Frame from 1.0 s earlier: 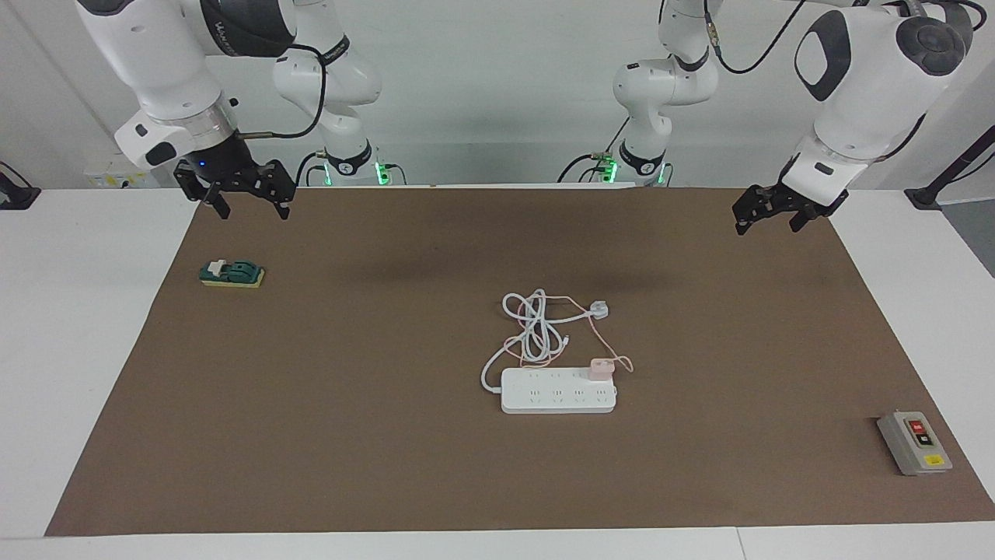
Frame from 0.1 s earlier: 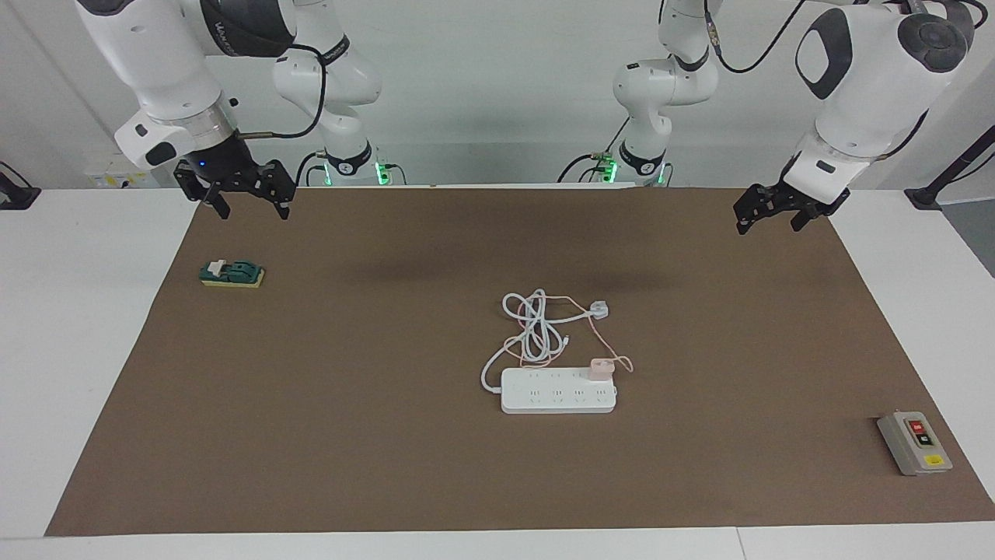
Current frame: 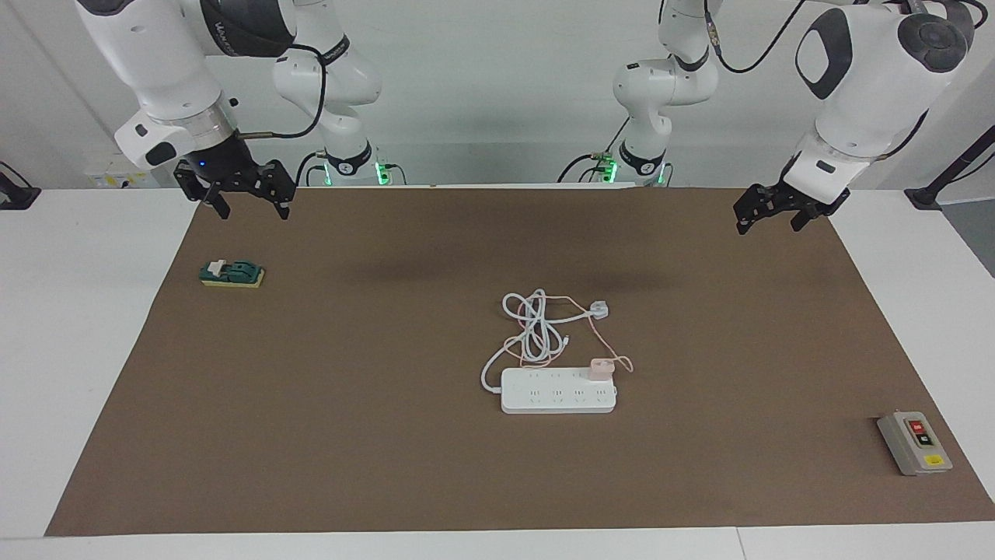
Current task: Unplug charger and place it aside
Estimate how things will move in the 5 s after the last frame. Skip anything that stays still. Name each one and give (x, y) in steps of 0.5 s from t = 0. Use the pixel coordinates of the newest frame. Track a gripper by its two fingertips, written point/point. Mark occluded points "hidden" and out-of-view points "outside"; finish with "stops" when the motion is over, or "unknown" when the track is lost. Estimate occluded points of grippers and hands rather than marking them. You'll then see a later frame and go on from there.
robot's left gripper: (747, 229)/(797, 225) (751, 235)/(794, 222) (722, 271)/(742, 239) (699, 330)/(689, 288) (642, 348)/(627, 308) (616, 371)/(602, 333) (607, 378)/(593, 340) (609, 378)/(598, 351) (607, 376)/(602, 363) (608, 376)/(603, 364) (657, 373)/(651, 360)
robot's right gripper: (228, 214)/(283, 215) (247, 228)/(298, 229) (340, 274)/(379, 284) (459, 317)/(477, 340) (516, 345)/(523, 382) (529, 367)/(536, 407) stops

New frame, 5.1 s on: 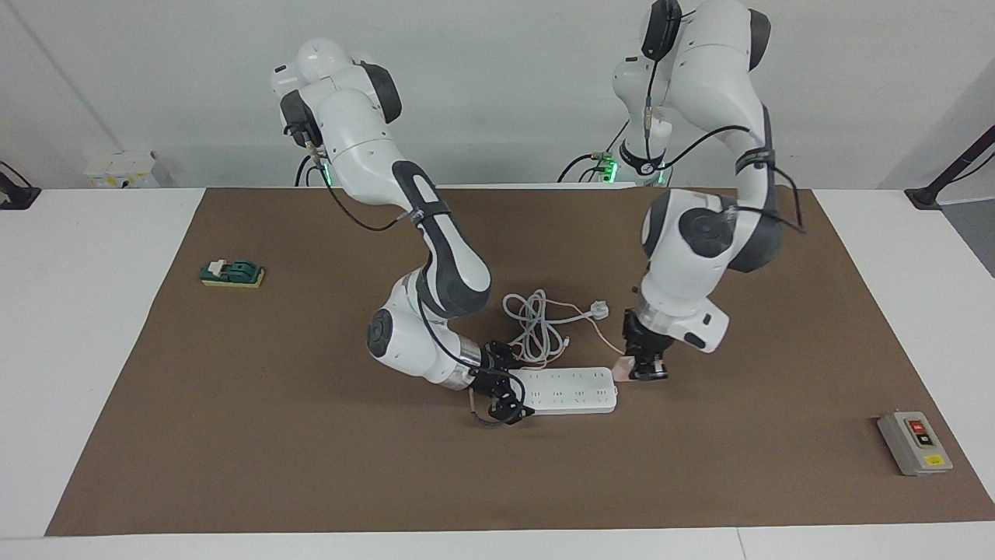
pink charger: (625, 369) (697, 332) (769, 293) (751, 293) (709, 310) stops
robot's left gripper: (690, 360)/(684, 346) (756, 316)/(754, 303) (780, 303)/(782, 291) (771, 294)/(777, 283) (772, 298)/(790, 268) (772, 269)/(806, 250) (753, 230)/(800, 226) (749, 229)/(798, 227) (744, 230)/(793, 229) stops
robot's right gripper: (525, 372)/(531, 411) (525, 372)/(531, 411) (526, 369)/(533, 410) (501, 351)/(507, 395) (436, 306)/(446, 350) (368, 261)/(396, 291) (291, 242)/(342, 250) (238, 229)/(298, 226) (217, 207)/(275, 202) (222, 209)/(279, 206) (225, 210)/(281, 207)

